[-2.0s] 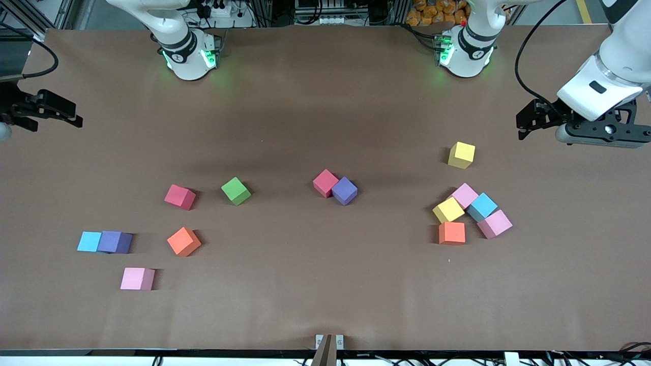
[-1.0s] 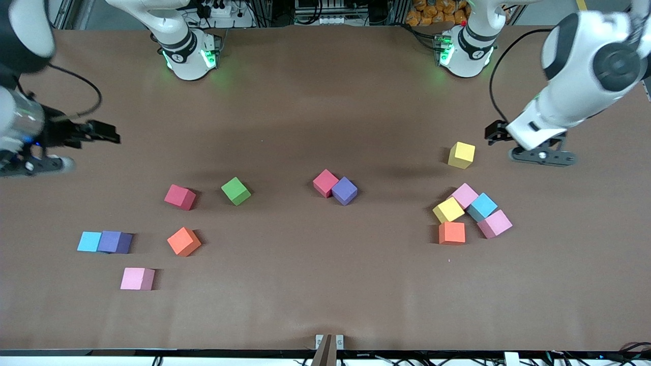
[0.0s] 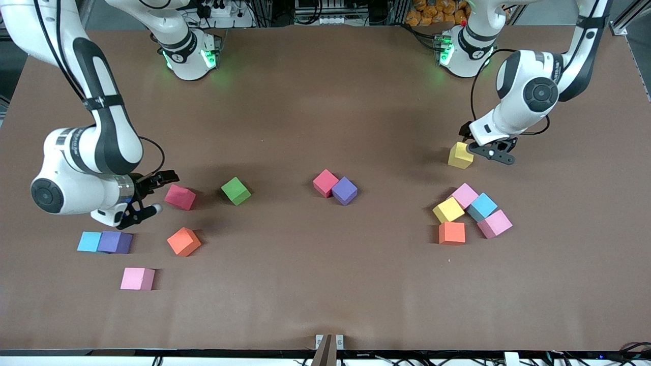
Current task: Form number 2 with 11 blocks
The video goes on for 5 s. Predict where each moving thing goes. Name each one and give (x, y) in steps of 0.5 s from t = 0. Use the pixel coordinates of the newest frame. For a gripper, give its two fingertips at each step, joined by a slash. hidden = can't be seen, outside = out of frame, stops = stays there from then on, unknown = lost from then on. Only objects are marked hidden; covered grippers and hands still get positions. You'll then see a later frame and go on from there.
yellow block: (462, 156) (461, 156) (460, 157) (456, 156) (434, 147) (396, 127) hidden hidden hidden hidden (330, 104)
red block: (180, 197) (181, 198) (181, 198) (184, 197) (187, 194) (185, 190) (184, 187) (185, 185) (187, 185) (188, 184) (201, 179)
robot's left gripper: (465, 140)/(492, 150) (455, 144)/(480, 152) (452, 146)/(476, 154) (456, 150)/(471, 154) (428, 138)/(444, 141) (375, 107)/(390, 110) (334, 93)/(349, 94) (322, 98)/(336, 97) (321, 97)/(336, 97) (307, 96)/(333, 96) (327, 123)/(354, 118)
robot's right gripper: (153, 189)/(176, 178) (157, 206)/(171, 183) (169, 211)/(179, 186) (176, 205)/(185, 182) (181, 200)/(188, 184) (179, 192)/(188, 177) (178, 190)/(187, 174) (178, 189)/(187, 173) (178, 189)/(187, 173) (178, 189)/(187, 173) (192, 186)/(201, 170)

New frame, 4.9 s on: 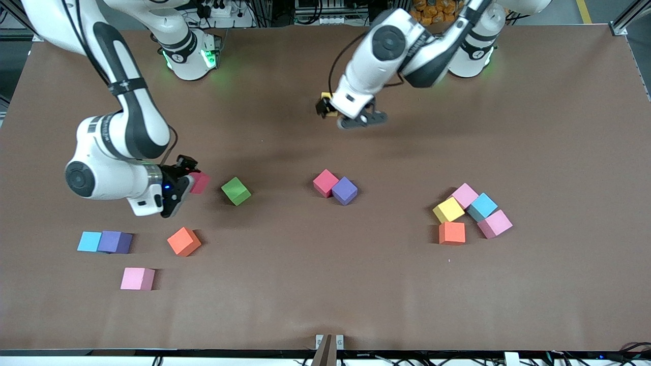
red block: (196, 182) (237, 162) hidden hidden (312, 106) stops
robot's left gripper: (323, 117)/(351, 113) (346, 172)/(368, 156) (358, 189)/(379, 173) (347, 195)/(365, 175) (345, 198)/(363, 178) (343, 203)/(361, 183) (339, 204)/(357, 184) (337, 204)/(354, 184) (336, 203)/(353, 184) (333, 200)/(349, 183) (340, 202)/(350, 191)
robot's right gripper: (189, 186)/(198, 171) (232, 172)/(238, 154) (267, 161)/(271, 143) (297, 128)/(298, 112) (306, 111)/(308, 96) (306, 114)/(308, 99) (307, 113)/(310, 98) (310, 112)/(313, 98) (310, 112)/(313, 97) (312, 114)/(316, 92) (299, 113)/(305, 89)

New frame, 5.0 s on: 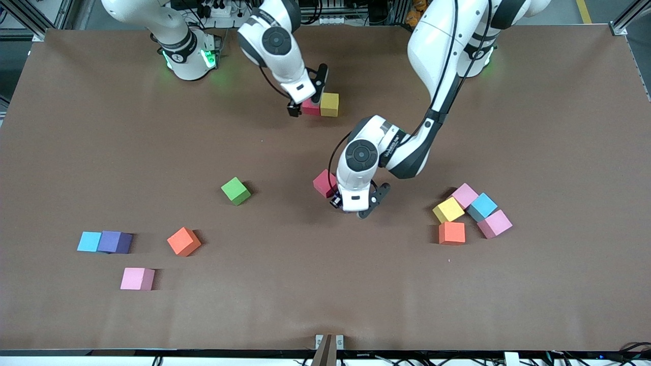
purple block: (345, 192) (362, 185) hidden hidden (367, 125) (358, 121) (351, 118) (350, 112) (349, 110) stops
robot's left gripper: (341, 203)/(350, 192) (358, 190)/(368, 178) (358, 134)/(373, 133) (357, 116)/(369, 124) (363, 115)/(370, 126) (354, 113)/(357, 125) (350, 108)/(352, 119) (350, 102)/(350, 113) (350, 100)/(350, 111) stops
robot's right gripper: (297, 114)/(304, 90) (255, 153)/(270, 130) (221, 190)/(242, 171) (219, 203)/(241, 186) (222, 202)/(244, 186) (223, 201)/(246, 186) (226, 198)/(249, 185) (227, 198)/(249, 184) (226, 199)/(247, 184) (226, 198)/(246, 183) (229, 194)/(245, 182)

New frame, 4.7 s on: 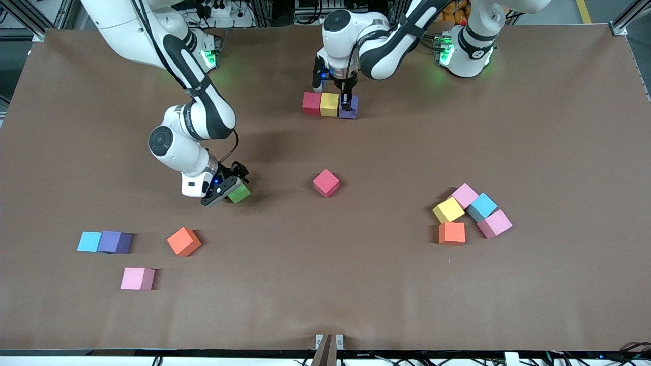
green block: (236, 190) (239, 193) (251, 190) (279, 175) (301, 159) (325, 141) (338, 134) (341, 130) (344, 125) stops
robot's left gripper: (349, 98)/(348, 109) (347, 98)/(347, 109) (348, 96)/(347, 110) (347, 92)/(346, 113) (356, 99)/(359, 120) (404, 124)/(425, 144) (454, 159)/(483, 176) (455, 183)/(485, 199) (454, 189)/(484, 205) (453, 195)/(483, 210) (448, 198)/(477, 212)
robot's right gripper: (226, 196)/(246, 181) (230, 194)/(245, 183) (240, 196)/(253, 187) (274, 175)/(288, 168) (293, 160)/(307, 156) (317, 141)/(332, 138) (332, 133)/(347, 132) (334, 129)/(349, 129) (337, 123)/(351, 124) (339, 122)/(353, 124) (333, 122)/(356, 123)

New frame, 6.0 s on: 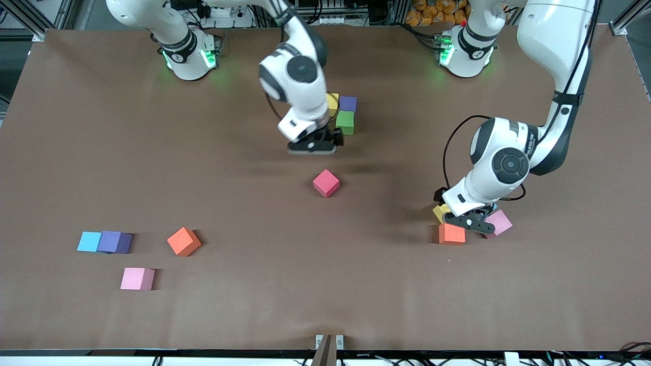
red block: (327, 183) (327, 183) (327, 183) (327, 183) (327, 183) (327, 183) (329, 180) (340, 167) (345, 153) (346, 142) (347, 137)
robot's left gripper: (441, 205)/(470, 212) (451, 217)/(481, 222) (449, 225)/(479, 230) (451, 230)/(481, 235) (445, 233)/(474, 238) (445, 235)/(474, 240) (442, 236)/(471, 242) (444, 237)/(473, 242) (444, 236)/(473, 241) (442, 236)/(470, 240) (443, 236)/(467, 240)
robot's right gripper: (305, 151)/(333, 151) (281, 169)/(309, 163) (283, 172)/(311, 165) (313, 176)/(338, 165) (320, 188)/(342, 173) (319, 194)/(339, 178) (322, 190)/(336, 181) (330, 174)/(346, 168) (339, 155)/(355, 151) (338, 145)/(355, 143) (339, 140)/(355, 139)

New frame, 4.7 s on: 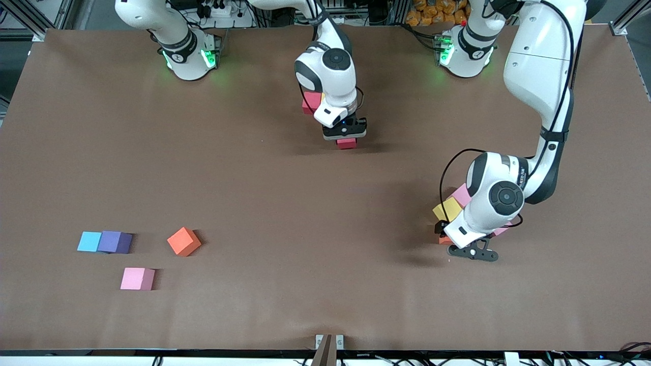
orange block: (452, 234) (452, 234) (449, 237) (443, 235) (437, 232) (434, 230) (434, 229) (430, 227) (428, 210) (417, 192) (406, 183)
robot's left gripper: (442, 236)/(469, 240) (445, 237)/(463, 240) (443, 239)/(459, 242) (447, 241)/(464, 248) (434, 235)/(450, 245) (427, 224)/(442, 235) (428, 222)/(443, 233) (424, 220)/(439, 232) (414, 201)/(428, 214) (412, 188)/(425, 201) (385, 170)/(395, 186)
robot's right gripper: (339, 143)/(355, 141) (339, 141)/(355, 139) (335, 142)/(352, 141) (336, 142)/(352, 142) (336, 143)/(352, 143) (336, 142)/(352, 142) (335, 142)/(353, 142) (333, 143)/(358, 143) (324, 154)/(350, 152) (269, 192)/(296, 183) (213, 222)/(238, 205)

